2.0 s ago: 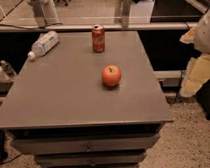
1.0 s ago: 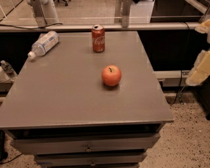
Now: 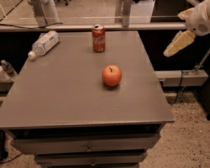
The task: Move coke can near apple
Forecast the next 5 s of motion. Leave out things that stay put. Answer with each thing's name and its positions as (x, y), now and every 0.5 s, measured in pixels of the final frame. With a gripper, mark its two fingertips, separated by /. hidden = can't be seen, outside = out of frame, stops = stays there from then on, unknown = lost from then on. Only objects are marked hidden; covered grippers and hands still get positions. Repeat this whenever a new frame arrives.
robot gripper: (166, 54)/(179, 15) (150, 47)/(164, 17) (135, 43)/(148, 19) (130, 43)/(143, 20) (125, 42)/(138, 21) (119, 42)/(132, 22) (111, 43)/(123, 25) (103, 44)/(114, 28) (98, 42)/(106, 29) (93, 40)/(98, 30) (94, 37)/(98, 29)

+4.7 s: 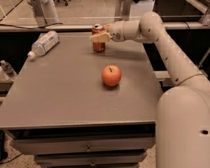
red coke can: (99, 38) (103, 36) (107, 35) (111, 31) (115, 28) (119, 29) (128, 34) (139, 42) (142, 51) (141, 60) (140, 65)
robot gripper: (91, 39)/(95, 30) (96, 37)/(100, 28) (100, 35)/(104, 26) (103, 31)/(108, 22) (107, 28)/(112, 18) (110, 30)/(116, 19) (120, 35)/(125, 24) (130, 42)/(136, 31) (133, 51)/(138, 41) (133, 59)/(138, 49) (132, 65)/(137, 55)

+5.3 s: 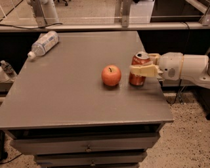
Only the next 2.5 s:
robot gripper: (131, 69)/(136, 59) (130, 69)/(135, 59) (127, 69)/(133, 57) (128, 77)/(140, 51) (135, 78)/(150, 48) (141, 76)/(157, 47)

